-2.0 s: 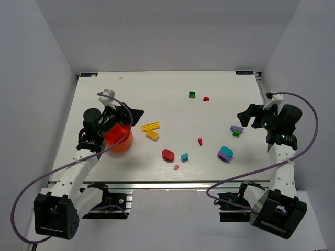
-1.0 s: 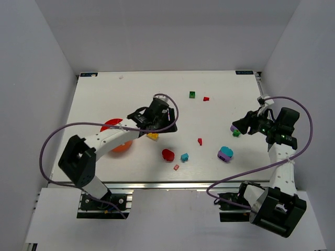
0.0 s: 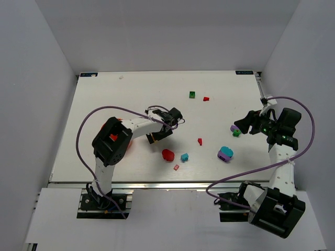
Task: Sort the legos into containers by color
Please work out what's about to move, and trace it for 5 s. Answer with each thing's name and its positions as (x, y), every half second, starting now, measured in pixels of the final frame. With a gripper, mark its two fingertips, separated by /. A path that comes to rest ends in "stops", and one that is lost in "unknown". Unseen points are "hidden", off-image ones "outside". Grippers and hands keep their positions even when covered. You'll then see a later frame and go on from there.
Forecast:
robot's left gripper: (151, 140)/(163, 135) (152, 132)/(167, 131) (162, 135)/(168, 140) (161, 129)/(167, 138) (161, 131)/(166, 140) (163, 134)/(166, 139) (163, 128)/(166, 133) (128, 107)/(136, 108) (98, 118)/(105, 115) (92, 128)/(97, 123) (97, 129)/(102, 124)

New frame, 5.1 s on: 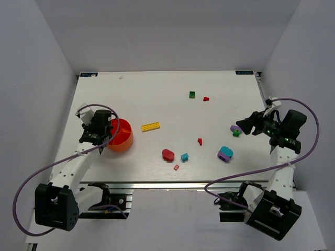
robot's left gripper: (97, 130)/(103, 125) (95, 132)/(104, 123) (110, 114)/(126, 111) (148, 112)/(159, 118) (158, 121)/(165, 131) (155, 122)/(161, 132) (156, 122)/(161, 130) (155, 121)/(160, 129) (153, 120)/(158, 128) stops
robot's right gripper: (237, 121)/(245, 119) (235, 123)/(246, 118) (215, 141)/(221, 126) (205, 130)/(206, 128) (207, 135)/(211, 125) (209, 134)/(213, 124) (211, 133)/(216, 123) (213, 132)/(217, 122) stops

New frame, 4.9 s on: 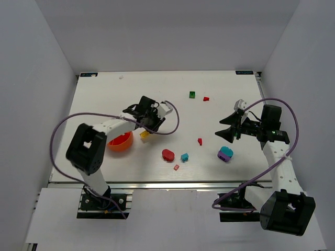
long yellow plate: (148, 132) (140, 117) (116, 124) (108, 130) (106, 127) (106, 129) (107, 130) (107, 131) (107, 136) stops
robot's left gripper: (154, 126)/(157, 129) (139, 111)/(144, 114) (108, 117)/(114, 117) (100, 121)/(106, 120) (99, 119)/(105, 118) (101, 121)/(107, 120) (103, 122)/(109, 122) (101, 122)/(108, 122) (98, 122)/(109, 121) (105, 109)/(107, 109) (133, 114)/(137, 116)
robot's right gripper: (215, 132)/(219, 122) (215, 132)/(220, 122) (215, 132)/(220, 122) (216, 133)/(220, 122) (216, 135)/(220, 124) (217, 137)/(220, 126) (217, 137)/(221, 126) (218, 138)/(221, 127) (218, 137)/(221, 126) (216, 138)/(218, 129) (201, 139)/(205, 128)

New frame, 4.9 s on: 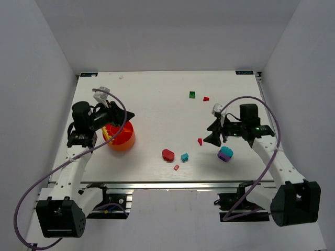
rounded red brick: (168, 155) (168, 155) (168, 155) (168, 155) (168, 155) (168, 155) (168, 155) hidden hidden (163, 147) (163, 149)
robot's left gripper: (130, 113)/(134, 114) (148, 130)/(151, 131) (148, 141)/(148, 141) (150, 149)/(158, 147) (157, 148)/(170, 143) (130, 121)/(146, 119) (117, 132)/(130, 128) (122, 141)/(130, 138) (139, 147)/(147, 144) (153, 145)/(162, 142) (153, 146)/(161, 142)
robot's right gripper: (203, 139)/(207, 129) (201, 126)/(212, 117) (210, 120)/(223, 114) (197, 133)/(203, 124) (196, 127)/(201, 119) (173, 147)/(177, 135) (163, 160)/(167, 146) (166, 160)/(169, 152) (167, 149)/(168, 140) (165, 153)/(164, 144) (164, 153)/(163, 144)

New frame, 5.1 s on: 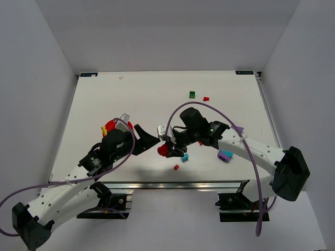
robot's left gripper: (151, 144)/(159, 139) (154, 146)/(162, 141) (159, 148)/(165, 145) (158, 146)/(162, 144) (129, 123)/(136, 120) (110, 126)/(117, 124) (111, 123)/(118, 122) (112, 125)/(119, 124) (110, 126)/(121, 124) (145, 118)/(152, 119) (161, 138)/(168, 141)
robot's right gripper: (165, 156)/(164, 147) (165, 156)/(164, 147) (164, 153)/(163, 144) (163, 154)/(163, 140) (180, 135)/(180, 135) (197, 123)/(197, 123) (200, 122)/(200, 122) (201, 122)/(201, 122) (198, 128)/(203, 120) (200, 121)/(205, 117) (201, 131)/(205, 128)

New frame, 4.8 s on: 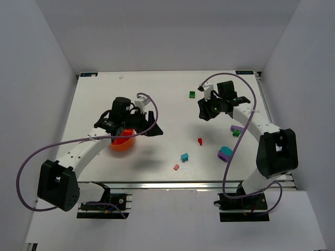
robot's left gripper: (156, 130)/(163, 133) (161, 148)/(169, 151) (172, 158)/(181, 162) (174, 164)/(182, 167) (178, 164)/(180, 165) (170, 152)/(172, 153) (126, 123)/(128, 122) (112, 122)/(114, 121) (111, 122)/(121, 120) (127, 125)/(136, 127) (129, 123)/(139, 126)
robot's right gripper: (199, 117)/(205, 113) (200, 137)/(205, 134) (205, 123)/(211, 120) (209, 122)/(216, 119) (211, 122)/(217, 119) (211, 123)/(217, 120) (211, 123)/(216, 121) (210, 123)/(215, 121) (207, 127)/(213, 123) (200, 140)/(207, 136) (198, 144)/(203, 140)

